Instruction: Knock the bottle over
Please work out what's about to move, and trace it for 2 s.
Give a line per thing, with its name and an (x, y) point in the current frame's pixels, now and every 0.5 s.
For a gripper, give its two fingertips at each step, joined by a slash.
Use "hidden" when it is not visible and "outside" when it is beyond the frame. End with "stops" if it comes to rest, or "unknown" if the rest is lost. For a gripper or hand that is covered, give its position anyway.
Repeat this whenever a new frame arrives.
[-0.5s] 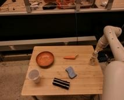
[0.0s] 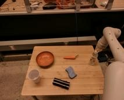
clear plastic bottle: (93, 59) (93, 59) (93, 59) (93, 60) (93, 67)
robot's right gripper: (95, 53)/(95, 52) (94, 53)/(94, 53) (93, 54)/(93, 53) (92, 55)/(92, 54) (92, 56)/(91, 56)

